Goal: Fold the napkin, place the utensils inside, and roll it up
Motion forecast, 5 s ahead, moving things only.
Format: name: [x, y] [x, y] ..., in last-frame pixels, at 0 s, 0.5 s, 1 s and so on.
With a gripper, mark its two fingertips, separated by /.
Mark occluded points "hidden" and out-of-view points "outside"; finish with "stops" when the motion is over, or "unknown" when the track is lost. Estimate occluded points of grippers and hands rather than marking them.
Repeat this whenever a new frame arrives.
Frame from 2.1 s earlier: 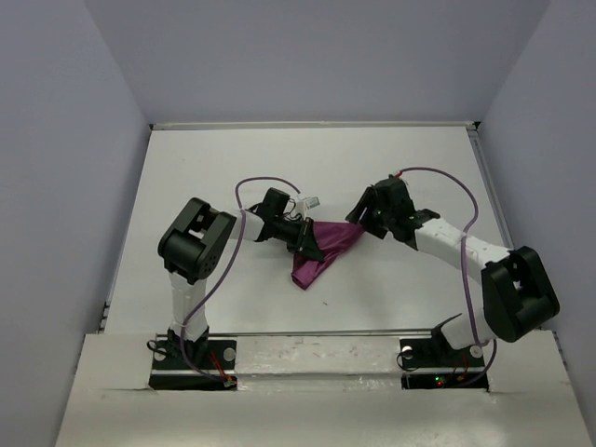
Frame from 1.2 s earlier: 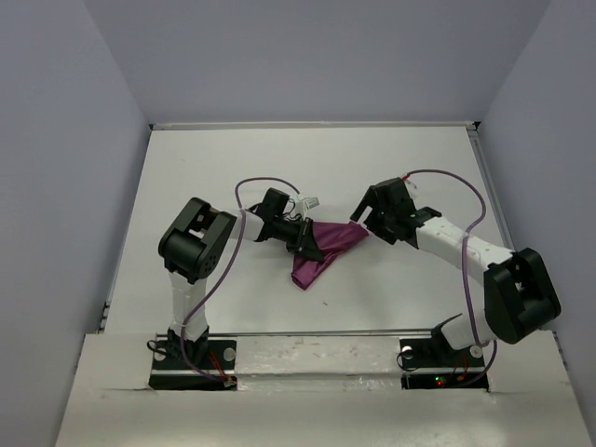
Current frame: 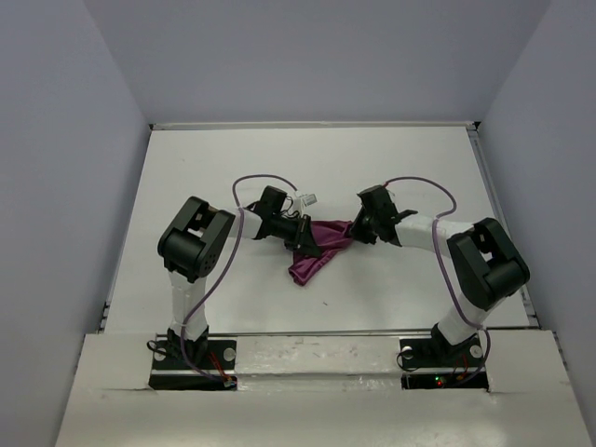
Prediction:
robot's left gripper: [320, 256]/[320, 256] [304, 237]/[316, 243] [318, 237]/[331, 250] [320, 242]/[333, 256] [320, 245]/[332, 258] [324, 248]/[329, 253] [329, 253]/[333, 257] [329, 254]/[332, 257] stops
robot's right gripper: [348, 233]/[350, 234] [354, 229]/[356, 230] [355, 231]/[357, 232] [355, 231]/[357, 232] [355, 231]/[357, 232] [354, 231]/[357, 232] [345, 223]/[363, 234] [352, 212]/[372, 225] [347, 219]/[358, 225] [345, 228]/[345, 228] [340, 226]/[340, 226]

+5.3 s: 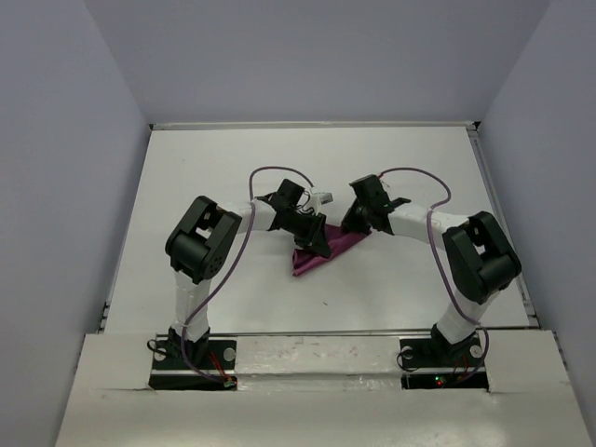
purple napkin: [327, 246] [326, 244] [324, 243] [322, 243] stops
robot's left gripper: [325, 254]/[328, 254] [323, 252]/[326, 252] [322, 253]/[325, 252] [322, 253]/[325, 252] [322, 252]/[325, 251] [320, 251]/[322, 250] [319, 251]/[321, 250] [313, 244]/[322, 243] [291, 218]/[305, 223] [315, 243]/[328, 255] [320, 251]/[332, 264]
robot's right gripper: [344, 225]/[344, 225] [361, 232]/[361, 232] [352, 228]/[352, 228] [347, 226]/[347, 226] [341, 216]/[361, 229] [332, 223]/[348, 234] [329, 220]/[340, 227] [332, 221]/[344, 229] [339, 226]/[351, 233] stops

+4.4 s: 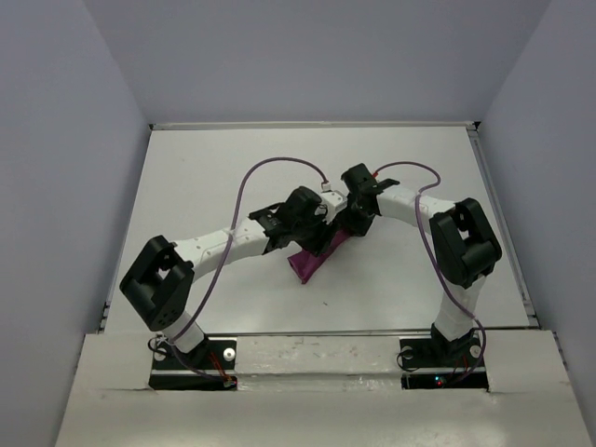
purple napkin: [318, 244] [319, 244] [319, 244] [319, 244] [319, 243] [325, 244] [333, 248] stops
robot's left gripper: [316, 237]/[328, 248] [322, 250]/[334, 264] [320, 243]/[332, 256] [320, 245]/[331, 257] [326, 249]/[327, 250] [326, 249]/[329, 251] [328, 250]/[331, 251] [323, 253]/[326, 253] [307, 238]/[325, 242] [311, 224]/[324, 229] [326, 244]/[344, 258]
robot's right gripper: [339, 226]/[351, 233] [339, 226]/[351, 233] [339, 226]/[351, 233] [338, 226]/[351, 233] [339, 225]/[351, 232] [338, 223]/[357, 233] [356, 205]/[382, 220] [385, 189]/[410, 207] [380, 198]/[405, 214] [357, 211]/[382, 224] [383, 210]/[408, 226]

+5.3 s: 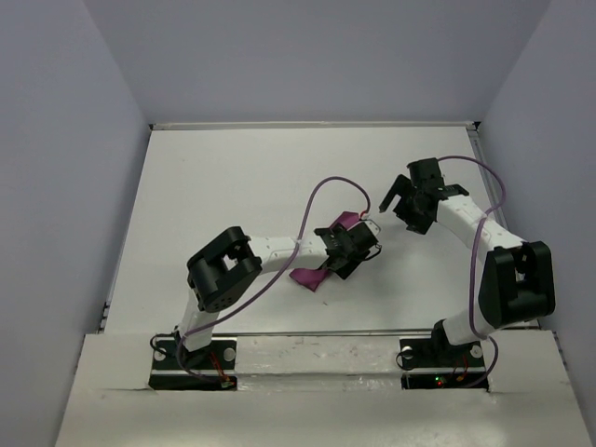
purple napkin: [329, 250] [329, 249] [327, 247] [326, 242] [322, 238] [308, 232] [296, 226] [285, 223] [288, 225] [309, 228] [305, 226]
robot's left gripper: [325, 252]/[341, 266] [329, 253]/[333, 258] [328, 249]/[333, 253] [324, 247]/[329, 250] [317, 242]/[321, 243] [305, 233]/[308, 233] [293, 224]/[296, 222] [280, 220]/[282, 217] [280, 225]/[283, 223] [313, 227]/[315, 225] [302, 228]/[303, 225]
robot's right gripper: [383, 210]/[408, 226] [383, 210]/[408, 226] [383, 210]/[408, 226] [383, 210]/[408, 226] [383, 210]/[408, 226] [383, 210]/[408, 226] [383, 210]/[408, 226] [383, 210]/[408, 226] [383, 210]/[408, 226] [383, 210]/[408, 226] [373, 209]/[396, 225]

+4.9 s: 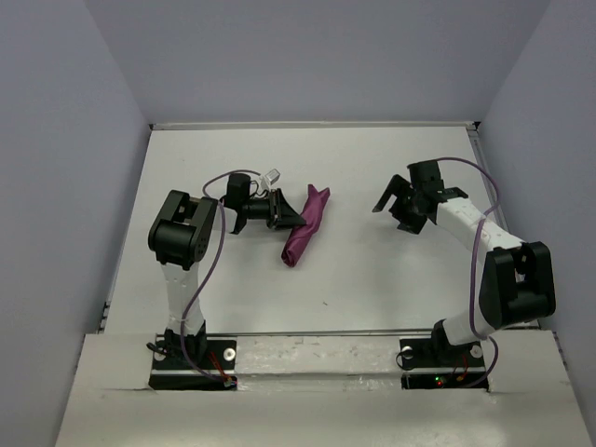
purple napkin: [306, 225] [299, 231] [292, 230] stops
robot's left gripper: [304, 224]/[306, 222] [294, 230]/[296, 228] [279, 223]/[288, 215] [265, 205]/[281, 202] [278, 212]/[300, 218] [285, 214]/[303, 223] [281, 219]/[300, 230] [283, 224]/[298, 233] [286, 222]/[299, 230] [290, 223]/[295, 226] [293, 224]/[294, 225]
robot's right gripper: [374, 210]/[397, 226] [371, 209]/[394, 224] [370, 209]/[393, 224] [366, 212]/[390, 226] [364, 213]/[387, 227] stops

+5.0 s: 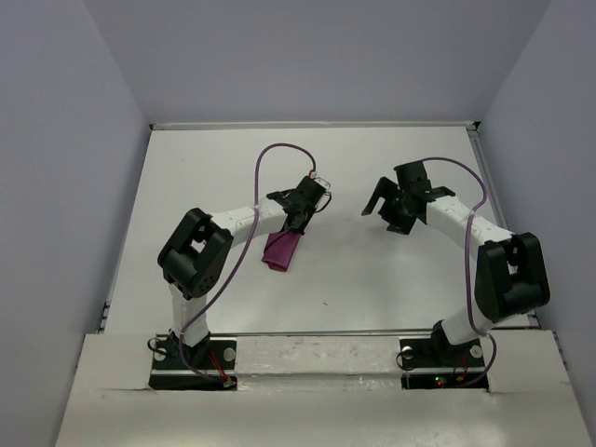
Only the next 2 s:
robot's left gripper: [293, 224]/[294, 225] [302, 226]/[302, 226] [305, 232]/[306, 233] [310, 228]/[318, 234] [315, 212]/[322, 216]

